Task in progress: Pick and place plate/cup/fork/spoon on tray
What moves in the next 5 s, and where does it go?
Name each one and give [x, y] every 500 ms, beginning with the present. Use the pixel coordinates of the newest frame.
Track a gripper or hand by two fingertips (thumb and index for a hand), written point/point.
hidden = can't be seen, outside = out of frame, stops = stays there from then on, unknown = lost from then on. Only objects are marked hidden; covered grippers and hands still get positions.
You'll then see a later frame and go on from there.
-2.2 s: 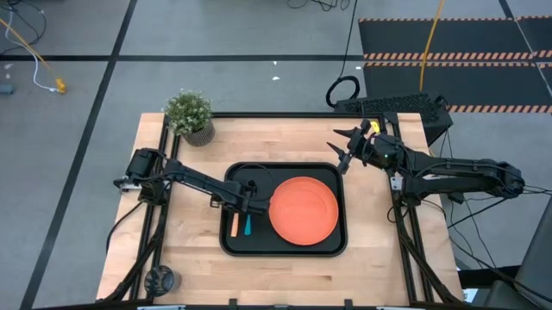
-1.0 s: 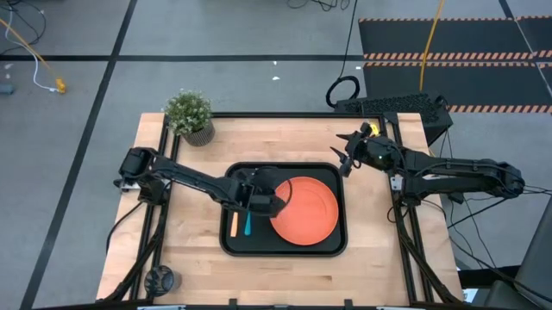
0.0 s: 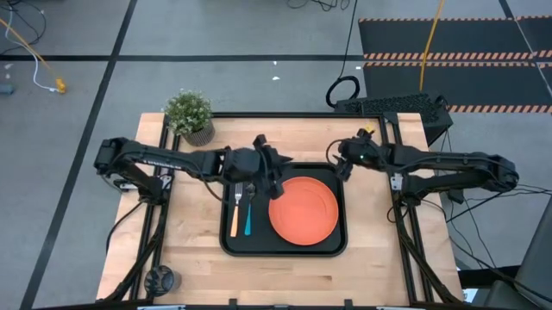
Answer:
robot's left gripper: [293, 158]/[294, 163] [283, 167]/[283, 167] [248, 180]/[248, 180] [237, 188]/[237, 188] [236, 192]/[236, 193] [236, 193]/[236, 193] [236, 191]/[236, 192] [228, 183]/[228, 183] [208, 199]/[208, 201] [196, 246]/[195, 250] [190, 254]/[188, 257]
robot's right gripper: [333, 156]/[338, 146] [334, 143]/[334, 143] [323, 161]/[323, 161] [329, 181]/[329, 181] [332, 190]/[332, 190] [328, 195]/[328, 195] [325, 196]/[325, 196] [324, 185]/[324, 185] [332, 180]/[332, 180] [333, 181]/[333, 181] [333, 174]/[333, 174]

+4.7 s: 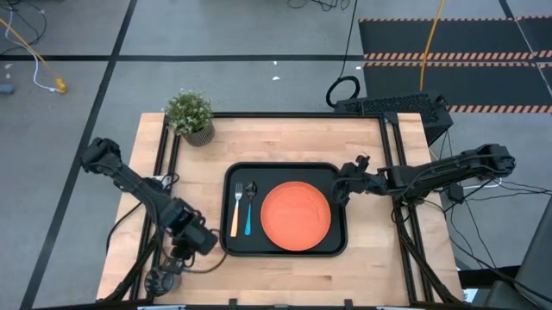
translucent gray cup: [162, 281] [162, 281] [161, 281] [161, 281] [162, 282] [181, 276] [221, 226] [260, 178] [280, 169] [292, 160] [296, 151]
robot's left gripper: [189, 255]/[188, 259] [189, 252]/[187, 256] [178, 251]/[170, 259] [172, 269]/[165, 278] [181, 265]/[176, 273] [185, 263]/[185, 264] [222, 217]/[222, 217] [264, 163]/[264, 164] [295, 148]/[295, 149] [295, 146]/[295, 147] [295, 142]/[295, 142]
robot's right gripper: [333, 177]/[333, 177] [333, 174]/[333, 174] [335, 175]/[335, 175] [335, 176]/[335, 176] [334, 177]/[334, 177] [334, 178]/[334, 178] [335, 178]/[335, 178] [339, 173]/[339, 173] [345, 162]/[345, 162] [345, 175]/[345, 175] [331, 166]/[331, 166]

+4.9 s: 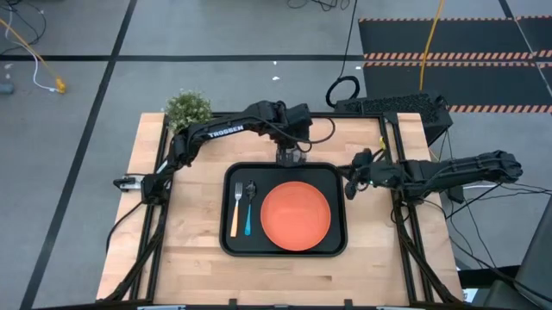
translucent gray cup: [291, 156] [316, 132] [338, 109] [345, 99] [351, 91] [357, 88] [360, 86] [361, 84] stops
robot's left gripper: [291, 142]/[291, 142] [307, 119]/[307, 119] [327, 100]/[328, 100] [328, 88]/[329, 89] [338, 82]/[338, 83] [345, 78]/[346, 79] [347, 77]/[347, 79] [349, 79]/[349, 82] stops
robot's right gripper: [336, 170]/[336, 170] [323, 152]/[323, 152] [340, 132]/[340, 132] [338, 127]/[341, 125] [345, 112]/[359, 107] [349, 107]/[362, 102] [351, 103]/[365, 99] stops

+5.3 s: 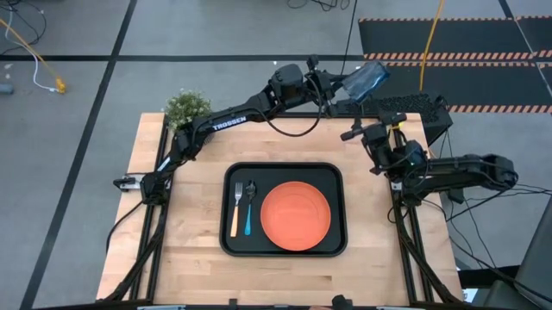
translucent gray cup: [366, 80] [366, 77] [365, 77] [364, 77] [339, 90] [308, 108] [282, 122] [264, 131] [254, 136] [258, 134] [260, 133]
human hand: outside outside outside [310, 307]/[328, 305] outside outside outside outside [220, 307]/[229, 300] [224, 307]/[233, 299] [227, 307]/[236, 299]
robot's left gripper: [350, 79]/[351, 82] [350, 78]/[351, 81] [350, 77]/[351, 80] [350, 77]/[351, 80] [342, 86]/[343, 87] [310, 95]/[310, 96] [269, 107]/[269, 108] [252, 125]/[252, 125] [250, 129]/[250, 129] [250, 126]/[251, 128] [258, 122]/[258, 126]
robot's right gripper: [356, 100]/[369, 95] [360, 98]/[367, 96] [362, 97]/[364, 97] [361, 98]/[363, 98] [349, 110]/[355, 107] [355, 122]/[360, 119] [358, 129]/[363, 125] [331, 146]/[335, 140] stops

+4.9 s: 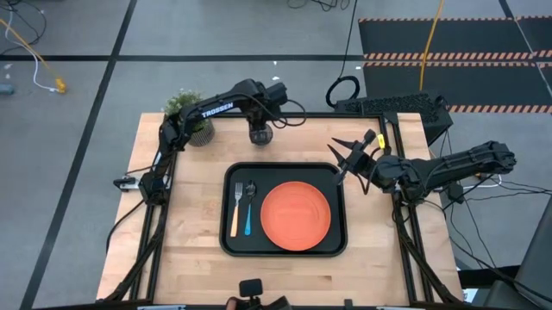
robot's left gripper: [257, 123]/[257, 127] [255, 122]/[256, 126] [254, 118]/[255, 129] [263, 102]/[266, 114] [279, 92]/[284, 104] [254, 109]/[259, 121] [239, 127]/[245, 139] [220, 121]/[227, 133] stops
robot's right gripper: [329, 145]/[333, 139] [329, 145]/[333, 140] [328, 146]/[337, 136] [329, 146]/[338, 135] [332, 135]/[342, 125] [314, 129]/[322, 118] [273, 133]/[276, 122] [263, 139]/[264, 128] [262, 137]/[262, 127] [262, 142]/[262, 134] [283, 135]/[283, 135]

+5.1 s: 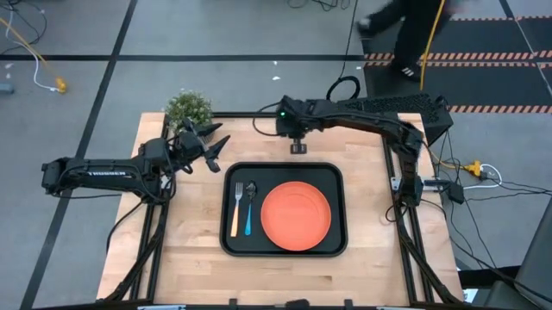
translucent gray cup: hidden hidden [326, 161] [326, 177] stops
robot's right gripper: [287, 133]/[287, 133] [319, 146]/[319, 146] [324, 163]/[324, 163] [330, 172]/[330, 172] [324, 177]/[324, 177] [321, 178]/[321, 178] [322, 181]/[322, 181] [323, 180]/[323, 179] [325, 180]/[325, 180] [323, 179]/[325, 175] [323, 174]/[326, 169]

